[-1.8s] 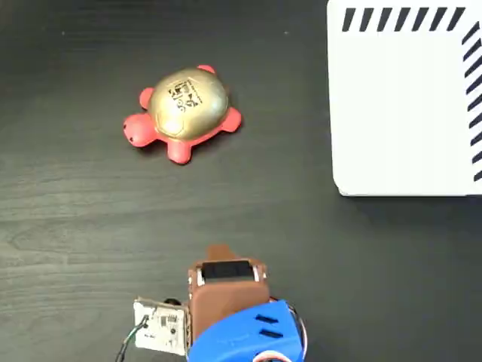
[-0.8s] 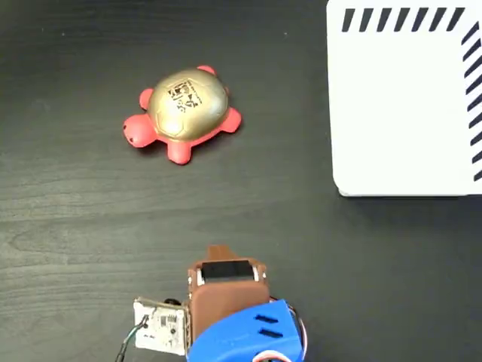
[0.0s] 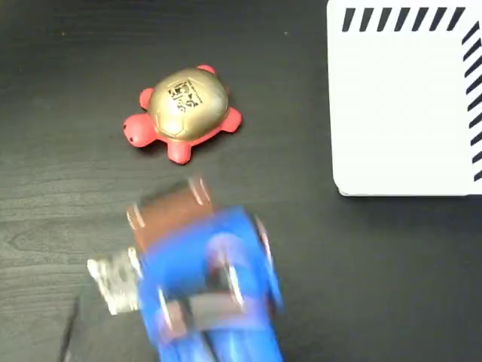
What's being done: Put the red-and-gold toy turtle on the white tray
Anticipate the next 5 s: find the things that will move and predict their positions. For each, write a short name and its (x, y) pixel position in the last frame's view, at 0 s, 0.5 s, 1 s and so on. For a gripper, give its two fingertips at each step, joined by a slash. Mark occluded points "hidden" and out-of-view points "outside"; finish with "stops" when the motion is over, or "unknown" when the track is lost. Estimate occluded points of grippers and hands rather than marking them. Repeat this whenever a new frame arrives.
red-and-gold toy turtle: (183, 113) hidden (183, 113) (183, 113) (183, 113) (183, 113) (183, 113) (183, 110) (183, 103) (182, 63) (199, 45)
brown robot gripper: (173, 207)/(176, 216) (168, 86)/(184, 112) (151, 49)/(188, 103) (151, 44)/(194, 110) (163, 58)/(201, 123) (170, 68)/(204, 131) (171, 72)/(203, 133) (173, 73)/(202, 130) (173, 68)/(201, 123) (171, 34)/(200, 85) (191, 14)/(215, 72)

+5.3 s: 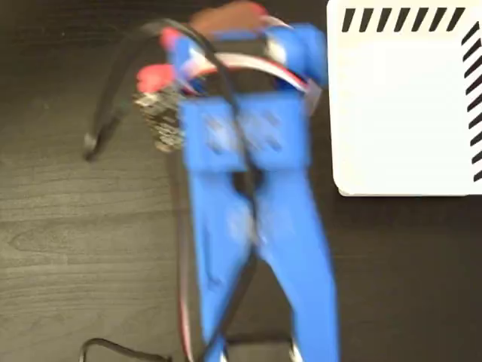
red-and-gold toy turtle: (217, 63) (307, 72) (396, 81) (399, 85) (403, 88) stops
brown robot gripper: (213, 26)/(231, 94) (313, 34)/(319, 101) (412, 42)/(407, 109) (415, 43)/(410, 113) (418, 44)/(412, 116) (424, 38)/(417, 111) (441, 4)/(432, 75) outside (194, 149)/(197, 159) (212, 215)/(215, 223) (218, 240)/(221, 247)

